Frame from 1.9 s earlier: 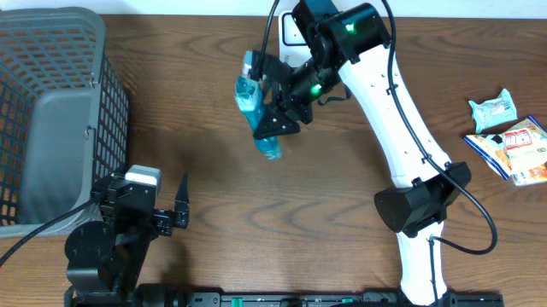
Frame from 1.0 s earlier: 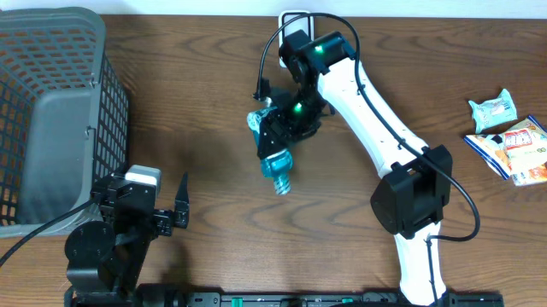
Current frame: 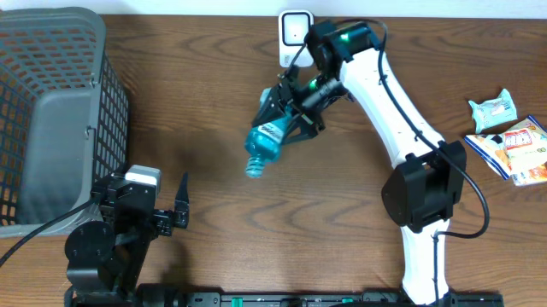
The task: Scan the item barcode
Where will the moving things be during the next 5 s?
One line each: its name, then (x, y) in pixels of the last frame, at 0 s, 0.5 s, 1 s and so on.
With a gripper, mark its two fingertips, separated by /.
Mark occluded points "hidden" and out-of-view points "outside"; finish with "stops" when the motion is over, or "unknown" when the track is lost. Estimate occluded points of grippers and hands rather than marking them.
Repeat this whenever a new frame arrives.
blue mouthwash bottle: (268, 130) (298, 136) (298, 152) (300, 157) (302, 162) (301, 166) (291, 165) (283, 165) (289, 163) (295, 163) (309, 158)
robot's right gripper: (262, 127)/(282, 140) (287, 139)/(312, 138) (281, 148)/(317, 146) (285, 172)/(323, 169) (289, 180)/(308, 180) (310, 190)/(317, 190) (307, 182)/(315, 183) (290, 175)/(298, 178) (294, 165)/(301, 169) (303, 157)/(309, 163) (321, 147)/(327, 153)

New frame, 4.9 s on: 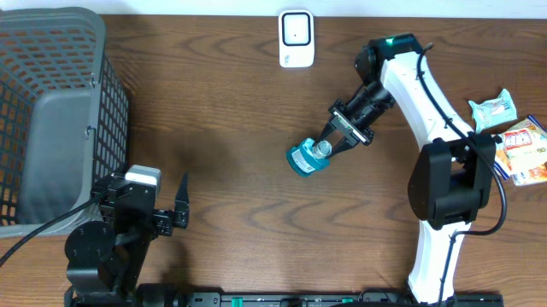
blue mouthwash bottle: (309, 157) (311, 165) (330, 171) (348, 177) stops
robot's right gripper: (318, 148)/(325, 155) (323, 147)/(330, 154) (341, 145)/(350, 151) (351, 162)/(360, 167) (349, 158)/(366, 168) (341, 129)/(362, 142) (384, 107)/(429, 120) (352, 126)/(404, 128) (329, 160)/(374, 149) (330, 173)/(364, 160) (336, 178)/(362, 167)

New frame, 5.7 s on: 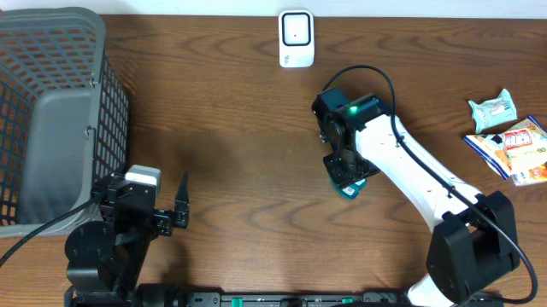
blue mouthwash bottle: (349, 177) (347, 177) (327, 179) (289, 167) (289, 158) (308, 143) (336, 118) (350, 87) hidden (329, 9) (296, 13)
robot's right gripper: (344, 181)/(360, 174) (344, 177)/(355, 172) (325, 180)/(336, 175) (300, 166)/(306, 164) (302, 156)/(305, 155) (314, 144)/(322, 141) (334, 124)/(346, 121) (352, 80)/(364, 78) (344, 54)/(356, 49) (322, 15)/(330, 8) (291, 25)/(296, 18)

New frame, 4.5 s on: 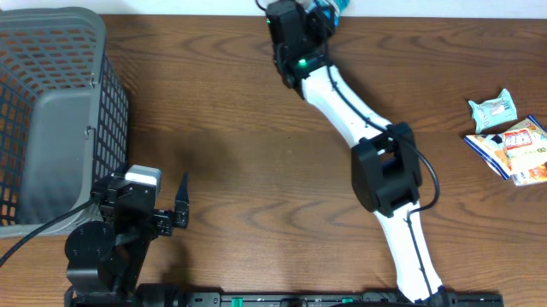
blue mouthwash bottle: (329, 9) (296, 13) (304, 21) (322, 24) (444, 32) (500, 86) (506, 93) (503, 83) stops
robot's right gripper: (322, 15)/(330, 8) (291, 25)/(296, 18) (295, 34)/(299, 28) (319, 35)/(323, 29) (436, 39)/(442, 35) (490, 88)/(496, 84) (475, 69)/(492, 69) (396, 39)/(417, 35) outside (326, 35)/outside (354, 100)/(394, 69)

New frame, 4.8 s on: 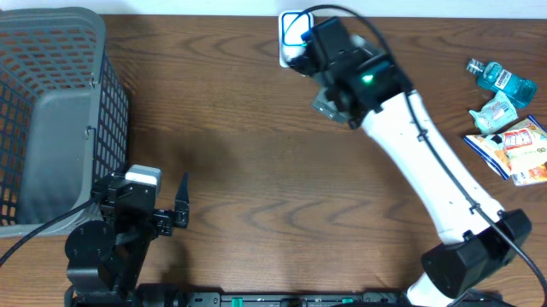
robot's left gripper: (131, 162)/(185, 174) (131, 162)/(185, 174) (131, 162)/(185, 174) (131, 162)/(185, 174) (131, 162)/(185, 174) (131, 162)/(185, 174) (131, 162)/(185, 174) (131, 162)/(185, 174) (131, 162)/(185, 174) (135, 170)/(187, 182) (146, 212)/(193, 223)
robot's right gripper: (337, 98)/(366, 58) (386, 108)/(443, 80) (456, 175)/(535, 156) (467, 224)/(544, 205) (488, 259)/outside (455, 216)/(529, 209) (422, 174)/(482, 169) (401, 168)/(452, 162) (397, 174)/(444, 172) stops

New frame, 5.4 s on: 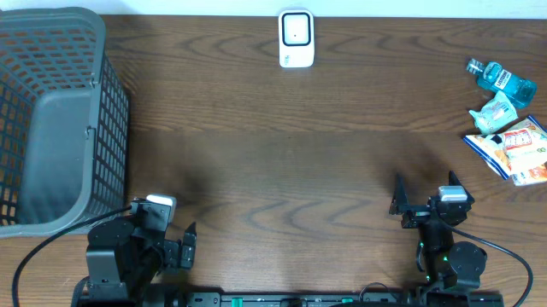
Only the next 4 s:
robot's left gripper: (146, 213)/(193, 224) (145, 166)/(196, 180) (153, 163)/(201, 174) (142, 174)/(189, 175) stops

